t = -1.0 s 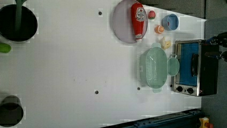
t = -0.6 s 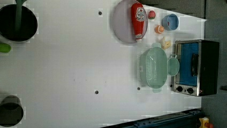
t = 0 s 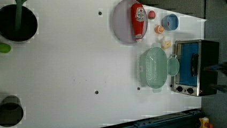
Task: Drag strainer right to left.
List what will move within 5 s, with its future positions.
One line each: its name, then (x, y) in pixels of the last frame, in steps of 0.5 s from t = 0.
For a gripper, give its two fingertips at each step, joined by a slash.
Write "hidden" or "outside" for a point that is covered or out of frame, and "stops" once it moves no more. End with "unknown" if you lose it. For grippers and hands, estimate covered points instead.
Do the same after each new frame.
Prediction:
green oval strainer: (154, 68) (154, 68) (153, 68) (151, 69) (148, 69) (142, 68) (133, 70) (118, 71) (109, 70) (100, 70) (91, 70)
black two-finger gripper: (203, 69)/(210, 86) (175, 63)/(180, 79) (149, 58)/(153, 73) (143, 60)/(146, 75) (136, 63)/(139, 77) (131, 61)/(133, 77) (122, 63)/(125, 80) (104, 64)/(107, 80) (95, 61)/(98, 78) (87, 61)/(90, 78) (76, 61)/(79, 79)

